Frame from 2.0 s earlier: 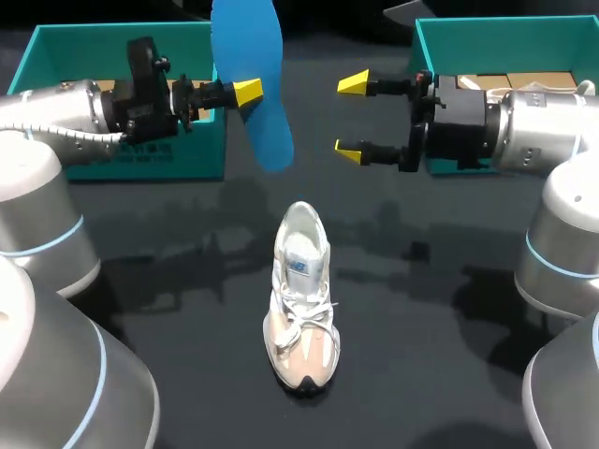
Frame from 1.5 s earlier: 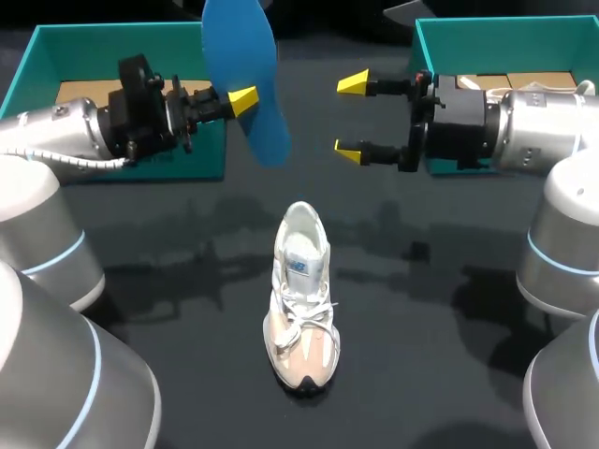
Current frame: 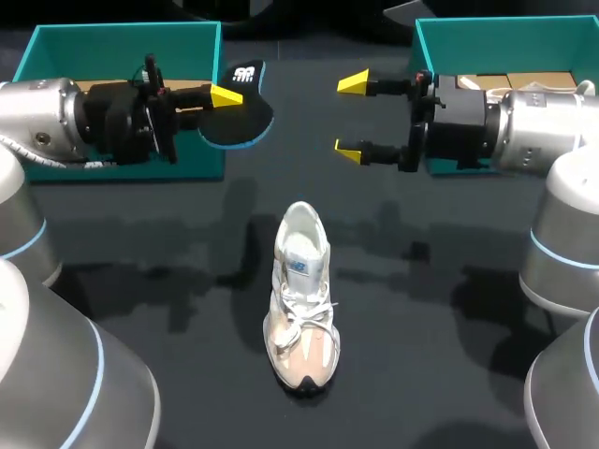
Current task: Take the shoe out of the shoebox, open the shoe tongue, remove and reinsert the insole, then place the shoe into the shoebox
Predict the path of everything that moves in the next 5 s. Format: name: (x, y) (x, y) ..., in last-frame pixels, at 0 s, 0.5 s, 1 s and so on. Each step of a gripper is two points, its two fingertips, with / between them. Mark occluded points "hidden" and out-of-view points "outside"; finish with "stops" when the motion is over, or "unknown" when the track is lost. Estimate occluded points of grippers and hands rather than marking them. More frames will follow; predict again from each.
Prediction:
black and blue insole: (239, 108) (251, 117) (271, 121) (285, 123) (286, 123) (289, 123) (299, 125) (317, 125) (327, 114) (331, 112) (336, 104)
robot's left gripper: (242, 104)/(242, 108) (249, 110)/(250, 113) (271, 114)/(271, 117) (285, 116)/(285, 118) (287, 115)/(286, 118) (291, 115)/(291, 118) (287, 112)/(286, 128) (255, 111)/(243, 157) (246, 111)/(230, 162) (232, 117)/(208, 174) (227, 155)/(201, 207)
robot's right gripper: (337, 90)/(335, 142) (337, 89)/(335, 142) (317, 102)/(318, 152) (296, 113)/(302, 155) (290, 131)/(293, 151) (283, 134)/(285, 143) (288, 134)/(289, 137) (312, 138)/(312, 141) (320, 130)/(321, 133) (325, 129)/(326, 131) (328, 126)/(329, 128)

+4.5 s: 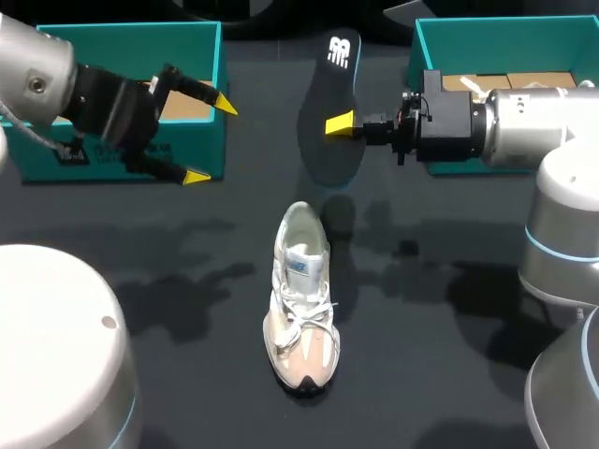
black and blue insole: (331, 112) (336, 104) (328, 107) (330, 106) (331, 117) (334, 129) (332, 143) (333, 145) (325, 150) (324, 150) (313, 153)
robot's left gripper: (232, 117)/(208, 174) (227, 155)/(201, 207) (221, 176)/(195, 223) (227, 195)/(207, 240) (236, 206)/(223, 250) (247, 213)/(241, 257) (255, 223)/(249, 269) (261, 227)/(254, 272) (268, 224)/(260, 268) (274, 225)/(265, 267) (274, 225)/(265, 267)
robot's right gripper: (325, 129)/(326, 131) (328, 126)/(329, 128) (320, 129)/(320, 130) (317, 138)/(318, 138) (314, 143)/(315, 143) (321, 156)/(321, 156) (315, 173)/(316, 173) (320, 174)/(320, 173) (312, 180)/(312, 179) (313, 181)/(313, 180) (303, 184)/(303, 183)

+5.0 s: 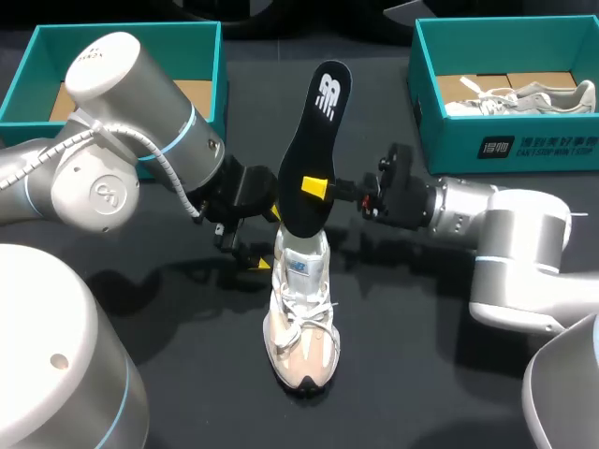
black and blue insole: (313, 153) (314, 166) (316, 166) (313, 172) (309, 176) (309, 168) (309, 173) (310, 181) (311, 189) (309, 201) (307, 208)
robot's right gripper: (303, 184)/(303, 183) (304, 196)/(303, 194) (306, 197)/(306, 196) (302, 202)/(302, 200) (297, 209)/(297, 208) (297, 199)/(297, 197) (302, 195)/(302, 194) (302, 205)/(303, 205) (301, 221)/(301, 220) (300, 236)/(300, 235) (300, 245)/(300, 243)

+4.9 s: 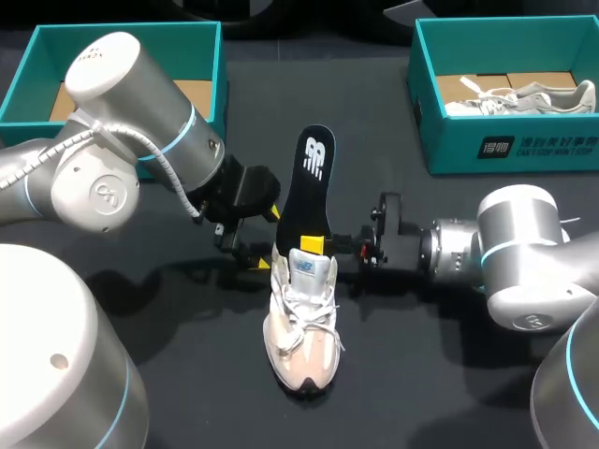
black and blue insole: (308, 209) (305, 208) (299, 205) (298, 207) (298, 207) (299, 207) (301, 220) (303, 229) (303, 232) (305, 249) (305, 254)
robot's right gripper: (300, 245)/(300, 244) (300, 242)/(300, 240) (297, 240)/(298, 234) (295, 239)/(296, 232) (293, 234)/(294, 225) (286, 219)/(286, 215) (292, 233)/(292, 232) (291, 242)/(291, 239) (285, 225)/(285, 219) (289, 238)/(289, 236) (284, 240)/(285, 232)

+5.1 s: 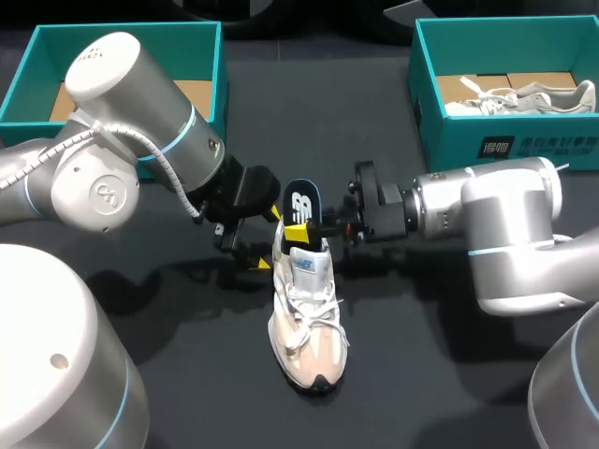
black and blue insole: (304, 254) (306, 267) (305, 270) (305, 273) (306, 282) (306, 284) stops
robot's left gripper: (274, 225)/(265, 267) (274, 225)/(265, 267) (274, 225)/(265, 267) (274, 225)/(265, 267) (274, 225)/(265, 267) (274, 225)/(265, 267) (274, 225)/(265, 267) (274, 221)/(265, 263) (265, 210)/(254, 253) (236, 186)/(219, 229) (205, 159)/(181, 201)
robot's right gripper: (284, 234)/(284, 227) (288, 232)/(288, 231) (283, 241)/(284, 236) (290, 222)/(291, 221) (288, 241)/(288, 240) (292, 225)/(294, 219) (292, 241)/(292, 240) (288, 232)/(290, 221) (299, 221)/(302, 209) (326, 192)/(330, 182) (339, 179)/(346, 173)

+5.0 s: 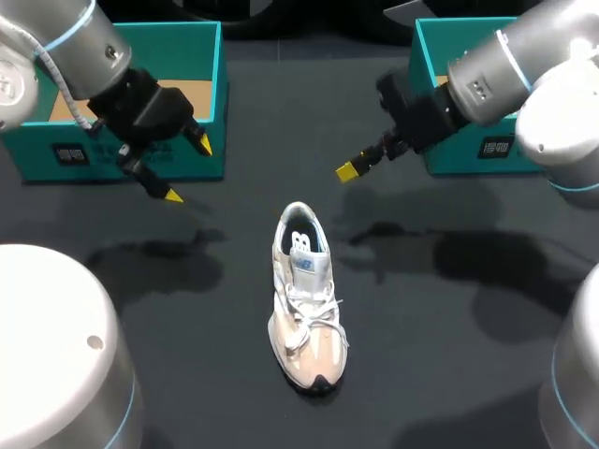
robot's left gripper: (205, 159)/(181, 201) (181, 142)/(150, 182) (175, 129)/(140, 168) (171, 127)/(136, 165) (162, 119)/(124, 156) stops
robot's right gripper: (339, 179)/(346, 173) (337, 183)/(349, 179) (325, 192)/(325, 191) (313, 209)/(314, 209) (284, 226)/(285, 226) (295, 239)/(295, 239) (302, 237)/(303, 237) (313, 249)/(313, 249) (301, 257)/(301, 256) (311, 251)/(312, 251) (306, 262)/(306, 262)

